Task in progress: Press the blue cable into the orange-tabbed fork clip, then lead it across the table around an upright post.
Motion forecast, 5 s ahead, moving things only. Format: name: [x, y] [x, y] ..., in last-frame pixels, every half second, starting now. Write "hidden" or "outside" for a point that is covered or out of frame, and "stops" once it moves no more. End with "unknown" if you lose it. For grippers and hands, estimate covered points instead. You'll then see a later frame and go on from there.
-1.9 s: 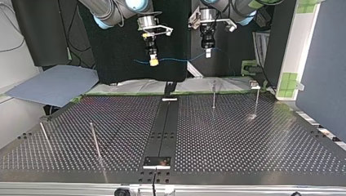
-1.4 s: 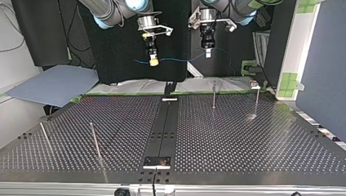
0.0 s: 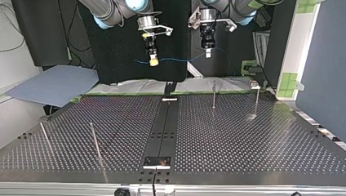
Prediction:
blue cable: [189, 60] [189, 60] [189, 60] [189, 60] [190, 58] [190, 56] [190, 54] [192, 57] [194, 60] [196, 62] [198, 64]
robot's left gripper: [208, 57] [208, 57] [208, 57] [208, 57] [208, 57] [209, 52] [209, 52] [209, 52] [210, 57] [214, 56] [215, 56]
robot's right gripper: [155, 62] [155, 62] [155, 62] [155, 62] [155, 62] [155, 60] [155, 59] [155, 59] [155, 61] [161, 68] [165, 69]

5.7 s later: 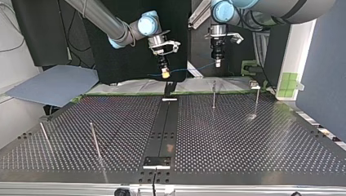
blue cable: [201, 68] [202, 72] [203, 75] [206, 76] [208, 76] [207, 78] [205, 81] [205, 82] stops
robot's left gripper: [218, 66] [220, 68] [220, 75] [225, 76] [228, 76] [226, 80] [226, 82] [225, 84] [225, 85] [226, 89] [226, 93]
robot's right gripper: [167, 74] [167, 77] [166, 80] [170, 81] [171, 82] [169, 83] [168, 83] [167, 84] [164, 83] [164, 84] [161, 86]

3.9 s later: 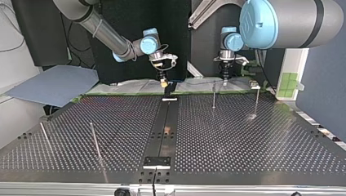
blue cable: [204, 82] [203, 82] [203, 82] [202, 82] [202, 83] [201, 85] [200, 88] [200, 88] [200, 88] [199, 91] [199, 92]
robot's left gripper: [225, 85] [225, 87] [226, 92] [228, 96] [230, 98] [230, 99] [232, 99] [232, 99] [231, 96] [227, 91] [225, 87]
robot's right gripper: [165, 83] [164, 84] [161, 86] [159, 87] [157, 95] [153, 102] stops

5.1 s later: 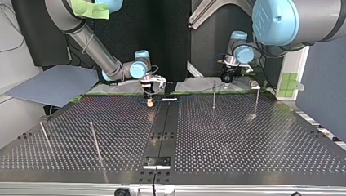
blue cable: [199, 92] [198, 93] [198, 94] [197, 94] [196, 94] [196, 94] [196, 93] [196, 93] [196, 93] [194, 94] [192, 95]
robot's left gripper: [225, 87] [223, 82] [220, 76] [218, 77] [217, 77] [217, 76] [218, 76] [220, 75] [220, 75] [212, 78] [204, 83]

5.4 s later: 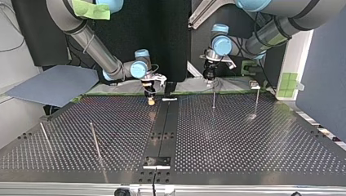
blue cable: [194, 95] [194, 96] [193, 96] [193, 96] [193, 97] [192, 97] [191, 98] [190, 99] [189, 100] [187, 101] [185, 105]
robot's left gripper: [207, 84] [207, 88] [205, 91] [205, 98] [205, 97] [203, 96] [204, 95] [206, 95] [202, 97] [198, 98] [198, 103]
robot's right gripper: [152, 101] [153, 101] [154, 100] [155, 100] [155, 100] [155, 100] [155, 100] [155, 100] [154, 105] [153, 108] [149, 112]

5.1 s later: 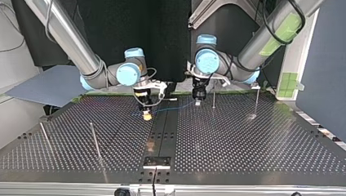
blue cable: [185, 106] [182, 119] [175, 125] [167, 132] [157, 140] [148, 146] [137, 149] [123, 154] [111, 155] [103, 151] [99, 151]
robot's left gripper: [198, 105] [197, 117] [194, 125] [191, 131] [182, 140] [175, 147] [164, 147] [149, 150] [135, 153] [127, 148] [121, 143]
robot's right gripper: [148, 114] [143, 124] [133, 134] [117, 143] [107, 145] [98, 145] [86, 147] [75, 148] [63, 149] [53, 149] [57, 147]

